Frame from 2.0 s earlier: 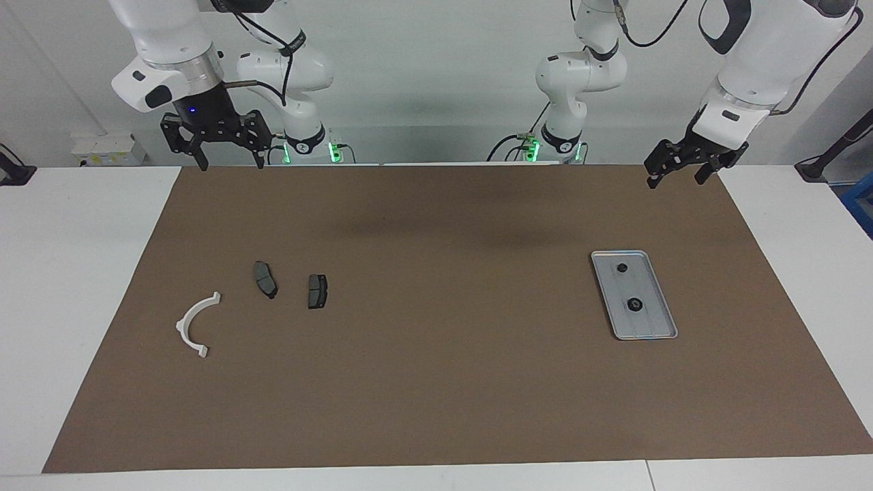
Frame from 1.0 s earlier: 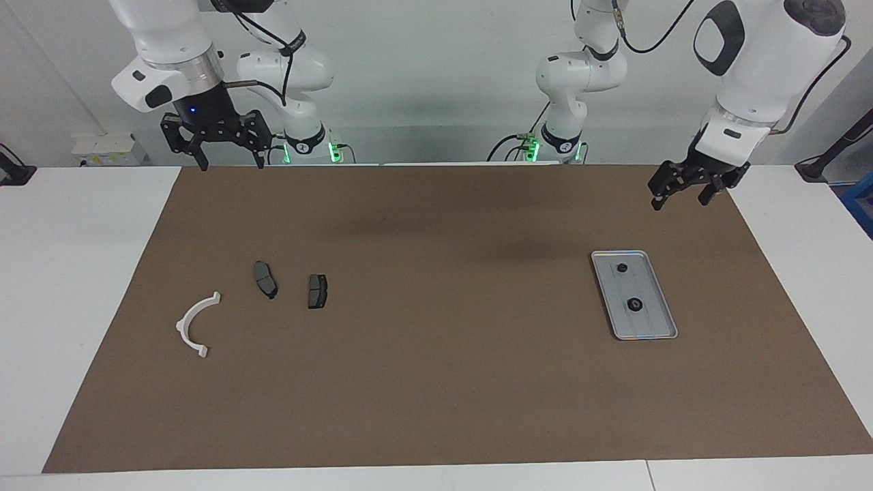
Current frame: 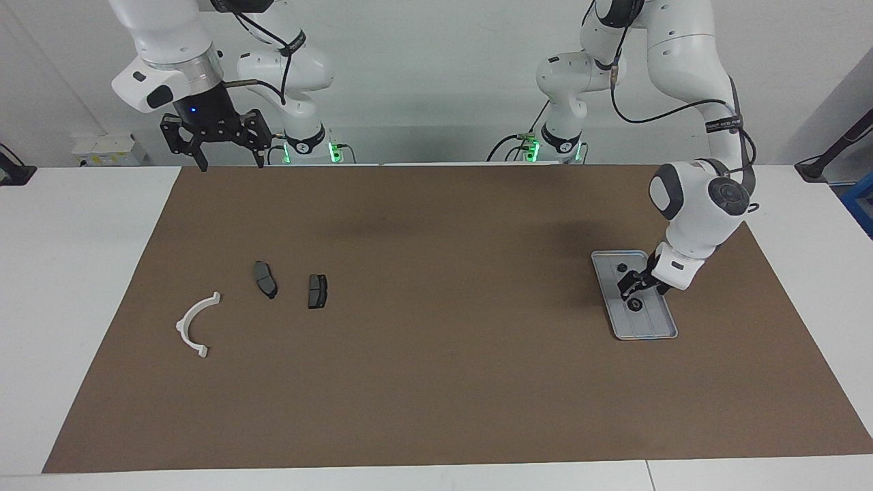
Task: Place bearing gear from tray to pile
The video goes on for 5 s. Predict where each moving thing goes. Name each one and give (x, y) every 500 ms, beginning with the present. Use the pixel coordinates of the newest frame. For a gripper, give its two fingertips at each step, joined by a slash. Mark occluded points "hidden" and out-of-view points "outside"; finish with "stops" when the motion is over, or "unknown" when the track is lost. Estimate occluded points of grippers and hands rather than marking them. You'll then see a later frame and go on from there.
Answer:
large black bearing gear: (634, 304) (634, 304) (634, 304) (619, 299) (518, 288) (502, 292) stops
robot's left gripper: (629, 299)/(662, 292) (623, 304)/(650, 299) (627, 306)/(645, 302) (621, 301)/(633, 298) (507, 292)/(519, 286) (493, 295)/(504, 290) (511, 285)/(543, 273) (615, 266)/(647, 262) (620, 268)/(644, 266) (618, 268)/(639, 266) (618, 272)/(634, 270)
robot's right gripper: (206, 167)/(258, 164) (206, 167)/(258, 164) (206, 167)/(258, 164) (206, 167)/(258, 164) (206, 167)/(258, 164) (205, 167)/(257, 164) (206, 167)/(258, 164) (264, 178)/(312, 178) (370, 213)/(411, 218) (435, 240)/(472, 248) (465, 267)/(501, 278)

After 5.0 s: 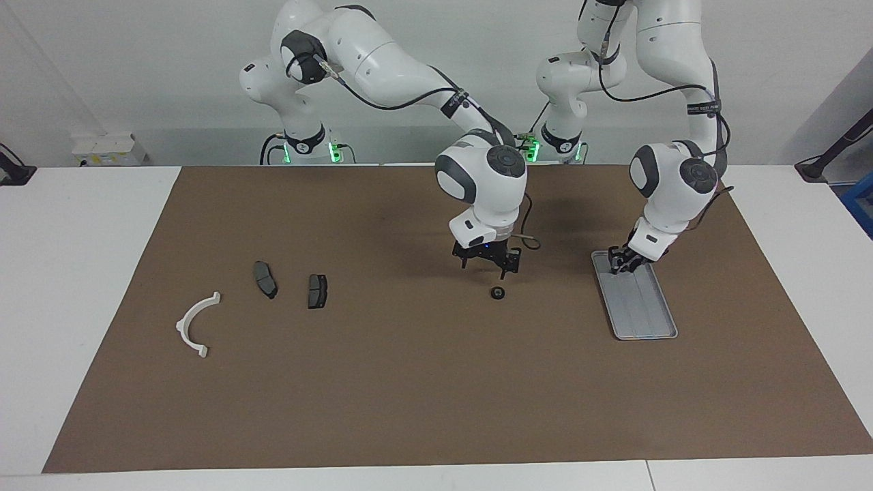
large black bearing gear: (498, 293) (498, 293) (498, 293) (498, 293) (498, 293) (495, 293) (459, 288) (356, 275) (282, 333) (261, 358) (263, 360)
small black bearing gear: (622, 267) (625, 264) (657, 248) (657, 248) (656, 248) (653, 249) (626, 254) (561, 263) (504, 287) (498, 292) (498, 292)
robot's left gripper: (617, 272)/(634, 270) (624, 266)/(632, 264) (658, 249)/(667, 248) (656, 250)/(665, 248) (656, 250)/(665, 248) (655, 250)/(664, 248) (628, 256)/(637, 254) (545, 269)/(553, 267) (497, 295)/(505, 292) (492, 297)/(511, 291) (591, 269)/(625, 255)
robot's right gripper: (465, 267)/(500, 277) (480, 278)/(515, 288) (477, 283)/(511, 294) (475, 291)/(506, 302) (479, 288)/(510, 298) (490, 293)/(503, 297) (462, 291)/(475, 295) (324, 277)/(342, 276) (263, 337)/(280, 335) (252, 360)/(268, 358) (253, 362)/(271, 359)

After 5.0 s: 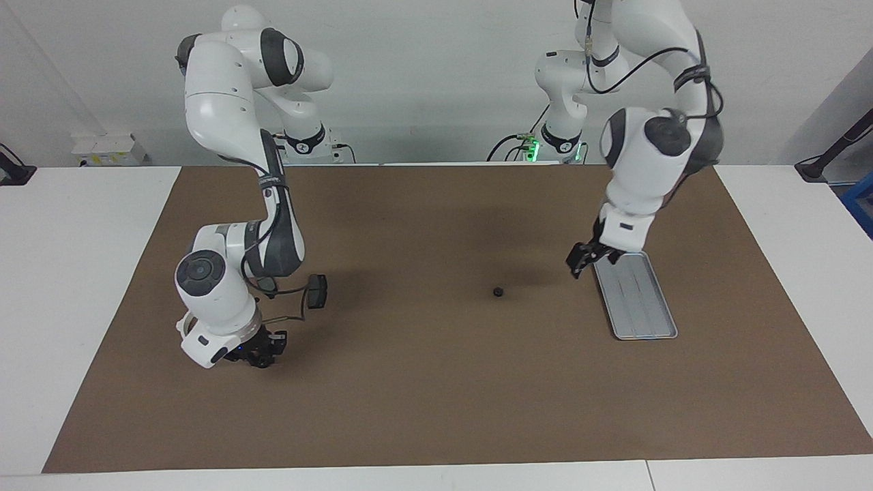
small black bearing gear: (498, 292) (498, 292) (498, 292) (498, 292) (498, 292) (498, 292) (498, 292) (495, 293) (472, 301) (361, 339) (312, 358)
robot's left gripper: (603, 260)/(637, 247) (647, 212)/(684, 201) (651, 211)/(691, 202) (650, 196)/(692, 189) stops
robot's right gripper: (253, 362)/(272, 359) (327, 305)/(369, 308) (448, 260)/(485, 269) (473, 276)/(508, 286) (475, 286)/(509, 296) (478, 291)/(502, 298) (484, 293)/(501, 299) (491, 294)/(500, 297) (472, 300)/(481, 303) (354, 340)/(365, 340) (308, 360)/(319, 359)

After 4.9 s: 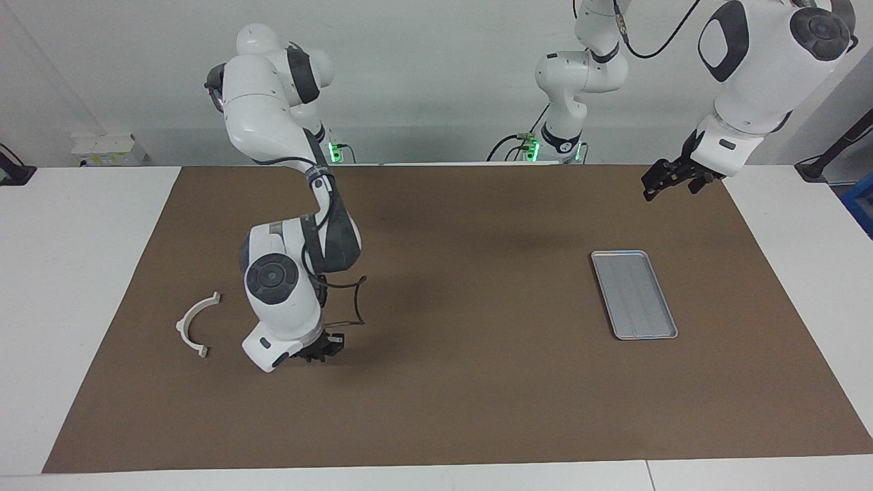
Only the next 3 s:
robot's right gripper: (310, 358)/(321, 358) (291, 363)/(302, 363) (286, 358)/(308, 358) (273, 356)/(313, 357) (250, 335)/(295, 337) (225, 246)/(275, 241) (207, 172)/(258, 169)

